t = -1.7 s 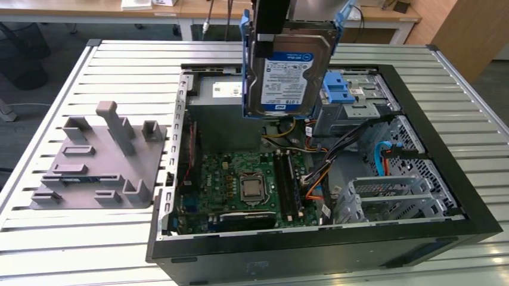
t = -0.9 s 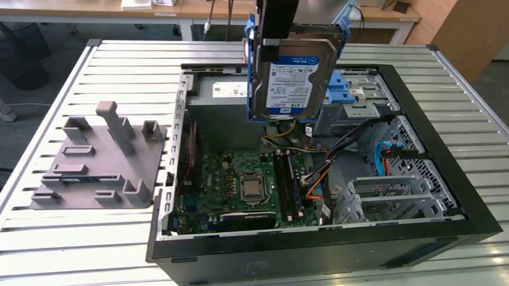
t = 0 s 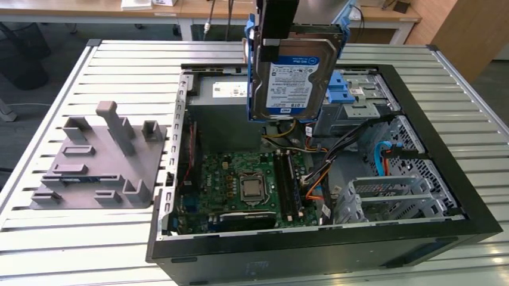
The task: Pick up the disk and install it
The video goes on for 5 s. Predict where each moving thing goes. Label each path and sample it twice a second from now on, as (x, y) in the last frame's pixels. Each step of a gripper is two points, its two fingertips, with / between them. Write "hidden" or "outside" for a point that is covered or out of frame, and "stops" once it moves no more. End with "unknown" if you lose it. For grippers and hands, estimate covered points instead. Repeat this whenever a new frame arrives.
hard disk in blue caddy: (294, 74) (294, 74) (294, 75) (297, 84) (302, 91) (310, 95) (318, 99) (326, 104) (333, 111) (341, 118) (348, 125)
black Robotiq gripper: (270, 60)/(269, 54) (270, 61)/(269, 54) (270, 61)/(269, 55) (271, 71)/(270, 64) (275, 79)/(274, 72) (284, 83)/(283, 76) (292, 88)/(291, 80) (300, 94)/(298, 86) (307, 102)/(305, 94) (314, 110)/(311, 102) (322, 119)/(319, 110)

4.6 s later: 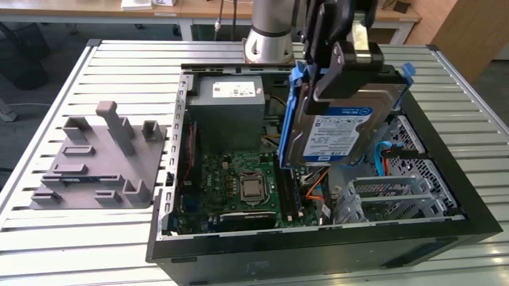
hard disk in blue caddy: (342, 119) (349, 127) (360, 133) (374, 135) (382, 137) (390, 139) (398, 142) (405, 143) (410, 145) (415, 146) (420, 147)
black Robotiq gripper: (316, 112)/(313, 103) (323, 122)/(320, 112) (335, 128)/(331, 119) (350, 132)/(345, 122) (360, 134)/(355, 124) (370, 136)/(365, 126) (380, 138)/(374, 128) (389, 140)/(383, 129) (395, 141)/(389, 131) (402, 142)/(395, 132) (408, 144)/(401, 133)

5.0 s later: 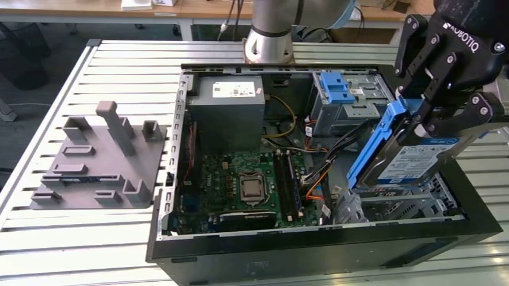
hard disk in blue caddy: (420, 147) (421, 148) (423, 149) (426, 150) (426, 152) (425, 153) (424, 155) (423, 158) (421, 161) (418, 164) (415, 166)
black Robotiq gripper: (408, 144)/(401, 133) (409, 145)/(402, 135) (412, 146)/(405, 136) (416, 147)/(409, 137) (416, 149)/(408, 138) (415, 151)/(408, 140) (414, 153)/(407, 142) (412, 155)/(405, 145) (410, 157)/(403, 147) (407, 160)/(400, 150) (405, 163)/(398, 153)

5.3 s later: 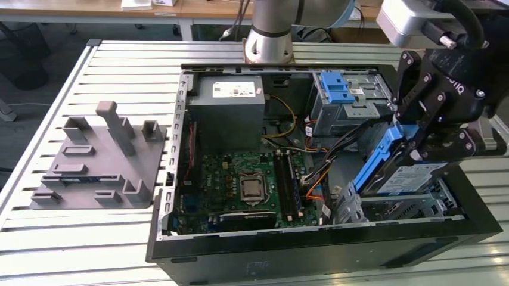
hard disk in blue caddy: (414, 168) (411, 170) (409, 172) (408, 173) (407, 175) (400, 183) (392, 192) (385, 200) stops
black Robotiq gripper: (403, 165)/(397, 155) (401, 168)/(394, 157) (399, 169)/(393, 159) (398, 171)/(391, 161) (396, 172)/(390, 162) (395, 173)/(388, 160) (395, 174)/(386, 157) (394, 175)/(384, 155) (392, 172)/(385, 156) (390, 169)/(385, 159) (389, 168)/(386, 160)

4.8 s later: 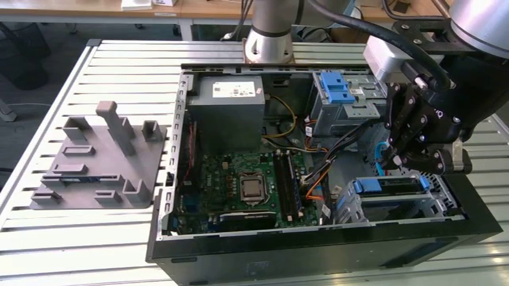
black Robotiq gripper: (389, 168)/(386, 160) (389, 168)/(386, 161) (391, 168)/(388, 161) (391, 168)/(388, 161) (393, 167)/(389, 161) (399, 166)/(396, 160) (405, 164)/(402, 158) (412, 163)/(408, 157) (418, 162)/(415, 156) stops

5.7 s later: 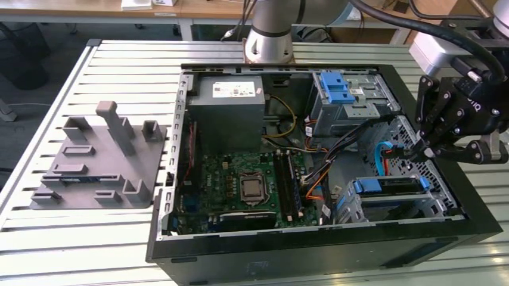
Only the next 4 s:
black Robotiq gripper: (418, 160)/(415, 155) (419, 160)/(416, 155) (418, 159)/(415, 153) (414, 155)/(410, 149) (412, 152)/(409, 146) (412, 151)/(409, 146) (413, 154)/(410, 147) (413, 153)/(406, 142) (410, 156)/(404, 144)

